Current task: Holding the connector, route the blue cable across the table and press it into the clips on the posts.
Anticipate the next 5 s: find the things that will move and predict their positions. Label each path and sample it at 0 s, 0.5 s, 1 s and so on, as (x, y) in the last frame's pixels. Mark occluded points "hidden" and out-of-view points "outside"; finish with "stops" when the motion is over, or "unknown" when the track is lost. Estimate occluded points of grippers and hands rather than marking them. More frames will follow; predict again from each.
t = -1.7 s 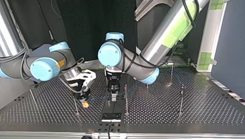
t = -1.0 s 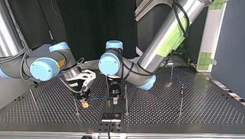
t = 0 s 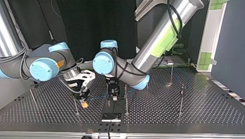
blue cable with connector: (142, 78) (141, 78) (140, 78) (139, 78) (138, 76) stops
robot's left gripper: (115, 100) (119, 95) (120, 93) (119, 86) (118, 79) (117, 72) (119, 62) (120, 56) (117, 63) (117, 68) (116, 74)
robot's right gripper: (87, 101) (90, 98) (92, 93) (93, 87) (94, 78) (93, 73) (94, 67) (94, 65) (91, 68) (89, 70) (86, 71)

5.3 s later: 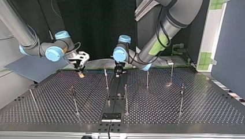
robot's left gripper: (118, 77) (117, 82) (116, 77) (112, 70) (102, 63) (99, 62) (97, 61) (96, 65) (93, 70) (95, 75) (97, 72)
robot's right gripper: (83, 73) (80, 76) (80, 76) (80, 76) (77, 76) (74, 76) stops

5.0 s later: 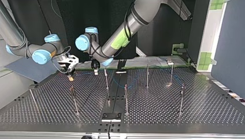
blue cable with connector: (134, 77) (134, 77) (134, 77) (134, 77) (134, 77) (134, 77) (133, 78) (131, 80) (130, 80) stops
robot's left gripper: (97, 72) (96, 73) (95, 74) (95, 74) (95, 74) (97, 75) (93, 79) (89, 81) (84, 83) (84, 85) (84, 93)
robot's right gripper: (74, 76) (74, 76) (74, 77) (75, 77) (76, 77) (75, 78) (70, 82) (61, 89) (58, 92) stops

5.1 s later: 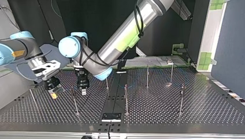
robot's left gripper: (84, 94) (88, 98) (87, 94) (85, 86) (80, 86) (84, 90) (84, 88) (88, 79) (94, 72) (98, 66) (106, 66)
robot's right gripper: (58, 93) (57, 95) (54, 95) (53, 95) (53, 95) (54, 95) (56, 94) stops

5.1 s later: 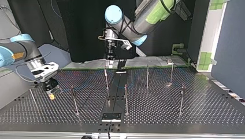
robot's left gripper: (109, 66) (122, 69) (133, 68) (133, 59) (133, 44) (138, 31) (144, 26) stops

